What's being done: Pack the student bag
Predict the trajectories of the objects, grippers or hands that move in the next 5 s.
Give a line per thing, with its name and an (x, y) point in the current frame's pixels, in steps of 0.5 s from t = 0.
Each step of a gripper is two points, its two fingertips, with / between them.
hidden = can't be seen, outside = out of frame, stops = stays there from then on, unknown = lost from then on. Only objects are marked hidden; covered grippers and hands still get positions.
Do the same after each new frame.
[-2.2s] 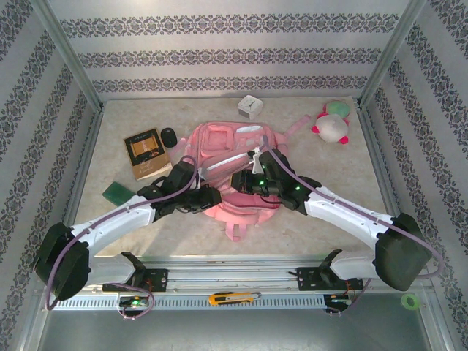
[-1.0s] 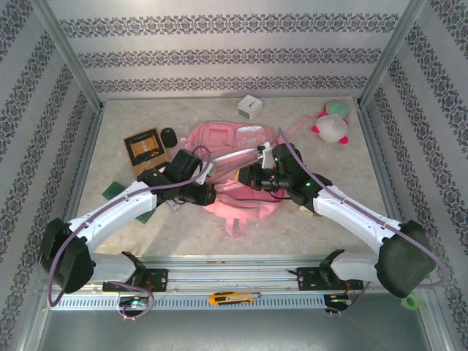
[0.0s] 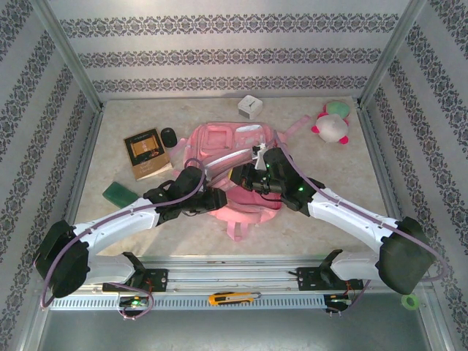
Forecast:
pink backpack: (235, 173) (236, 172) (237, 174) (236, 175) (238, 178) (241, 177) (240, 168) (241, 165) stops
robot's left gripper: (219, 202)/(226, 200) (220, 198)/(220, 198) (227, 208)/(227, 208) (210, 207)/(210, 207) (187, 184)/(187, 184) (184, 172)/(190, 175) (156, 157)/(174, 156) (147, 158)/(164, 150) (132, 152)/(146, 141) (121, 156)/(133, 145) (124, 157)/(133, 147)
robot's right gripper: (228, 176)/(229, 176) (230, 176)/(231, 177) (237, 181)/(237, 181) (238, 181)/(238, 181) (246, 162)/(246, 163) (245, 161)/(245, 162) (246, 163)/(252, 169) (263, 197)/(274, 203) (242, 171)/(258, 176) (193, 153)/(208, 154) (169, 152)/(180, 153)

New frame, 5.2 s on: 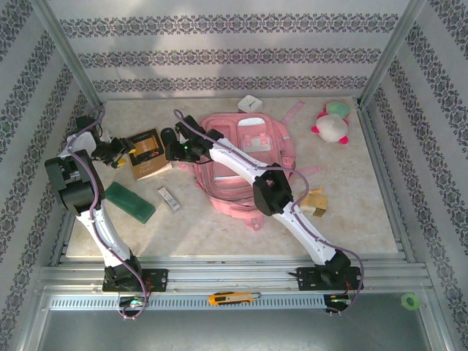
brown and black book: (148, 154) (148, 154) (148, 154) (154, 149) (151, 145) (145, 143) (144, 136) (161, 115) (179, 93) (189, 87) (195, 91)
black computer mouse: (169, 137) (169, 137) (169, 137) (176, 134) (177, 133) (178, 132) (178, 132) (178, 132) (178, 132) hidden hidden
robot's left gripper: (126, 160)/(134, 151) (129, 167)/(137, 159) (136, 168)/(141, 160) (140, 157)/(144, 149) (145, 152)/(150, 145) (157, 164)/(158, 163) (141, 153)/(144, 152) (155, 130)/(157, 129) (180, 119)/(180, 119) (185, 123)/(184, 124) (191, 127)/(191, 128)
robot's right gripper: (169, 157)/(180, 158) (165, 162)/(174, 163) (165, 163)/(172, 164) (169, 162)/(174, 163) (170, 161)/(174, 163) (167, 162)/(173, 164) (162, 151)/(174, 153) (176, 128)/(194, 122) (209, 128)/(223, 123) (207, 119)/(217, 114) (203, 111)/(215, 110)

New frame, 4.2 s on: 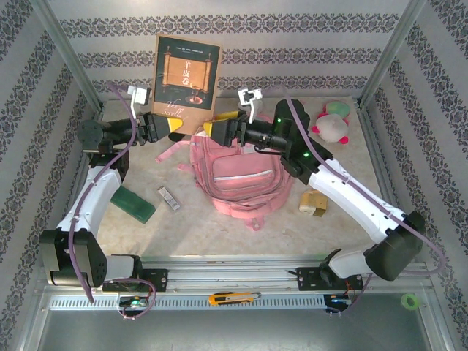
brown and black book: (186, 85) (192, 89) (198, 93) (206, 120) (214, 153) (219, 178) (223, 185) (248, 172) (273, 159) (300, 155) (304, 169)
robot's left gripper: (183, 121)/(182, 122) (188, 125)/(188, 126) (193, 128)/(192, 129) (193, 132)/(192, 135) (175, 148)/(186, 167) (197, 169)/(200, 197) (207, 187)/(207, 190) (216, 164)/(216, 167) (213, 146)/(218, 165) (222, 163)/(230, 184) (235, 172)/(239, 194)
robot's right gripper: (206, 125)/(216, 119) (216, 116)/(228, 114) (204, 113)/(212, 112) (207, 120)/(207, 119) (236, 152)/(237, 150) (241, 195)/(241, 191) (241, 192)/(242, 176) (260, 178)/(265, 163) (263, 163)/(263, 161) (304, 165)/(305, 166) (306, 177)/(308, 179)

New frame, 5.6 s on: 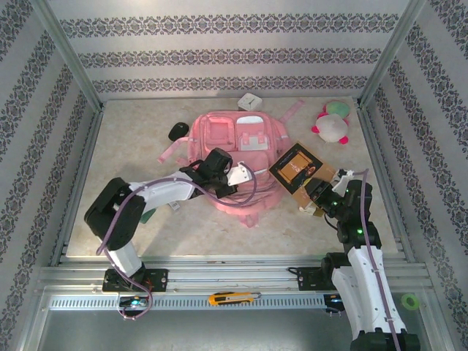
pink backpack: (239, 162) (227, 171) (229, 168) (230, 164) (232, 166) (231, 165) (231, 165) (230, 165) (230, 165) (229, 162) (227, 162)
brown and black book: (303, 175) (307, 163) (318, 165) (297, 174) (260, 163) hidden hidden hidden hidden hidden hidden
robot's left gripper: (236, 182)/(236, 182) (229, 183)/(229, 184) (230, 152)/(231, 153) (230, 148)/(230, 148) (237, 145)/(237, 145) (238, 142)/(238, 142) (236, 139)/(236, 139) (234, 141)/(234, 142) (233, 141)/(234, 141) (231, 140)/(232, 140) (228, 142)/(228, 142)
robot's right gripper: (306, 181)/(307, 183) (309, 170)/(310, 172) (325, 175)/(327, 178) (291, 179)/(292, 181) (253, 170)/(254, 173) (234, 161)/(235, 165) (241, 162)/(246, 174) (257, 170)/(264, 181) (248, 177)/(253, 184) (239, 169)/(241, 172) (243, 164)/(249, 172)

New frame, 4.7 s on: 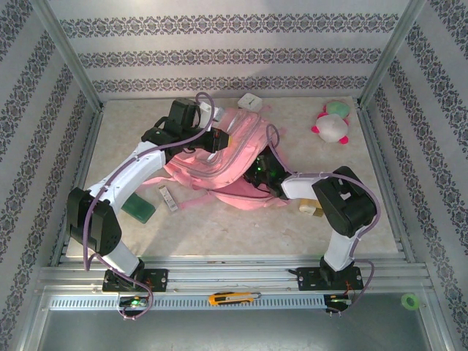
pink backpack: (228, 160) (227, 163) (223, 163) (223, 161) (222, 159) (222, 156) (223, 152) (220, 149) stops
robot's left gripper: (230, 140)/(230, 140) (227, 144)/(227, 144) (228, 159)/(230, 161) (197, 153)/(214, 157) (182, 166)/(199, 167) (182, 173)/(198, 172) (193, 179)/(204, 177) (191, 172)/(201, 173) (189, 187)/(199, 188) (192, 183)/(202, 187) (201, 174)/(203, 175)
robot's right gripper: (237, 165)/(239, 168) (255, 168)/(261, 176) (275, 168)/(285, 174) (232, 197)/(240, 183) (234, 213)/(233, 196) (235, 195)/(235, 195) (244, 185)/(244, 185) (248, 177)/(248, 177) (245, 173)/(245, 173) (242, 171)/(242, 171) (241, 170)/(241, 170)

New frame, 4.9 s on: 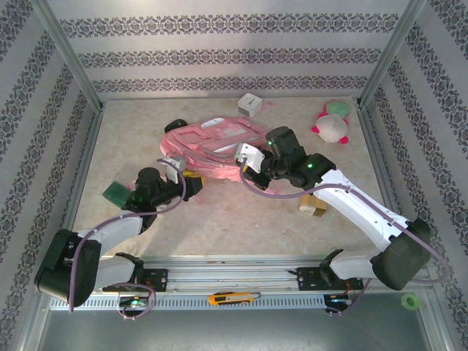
pink backpack: (218, 148) (218, 149) (219, 150) (222, 152) (225, 155) (227, 155) (230, 160) (243, 160) stops
robot's left gripper: (199, 174)/(204, 177) (209, 179)/(209, 179) (221, 181)/(221, 181) (208, 167)/(221, 186) (207, 172)/(217, 192) (218, 177)/(219, 181) (221, 191)/(221, 191) (230, 193)/(230, 193) stops
robot's right gripper: (241, 170)/(241, 170) (240, 170)/(240, 170) (235, 174)/(235, 174) (245, 175)/(245, 175) (249, 181)/(249, 181) (249, 184)/(249, 184) (247, 188)/(259, 180) (232, 199)/(244, 198) (235, 191)/(245, 192) (242, 189)/(246, 189) (245, 190)/(245, 190)

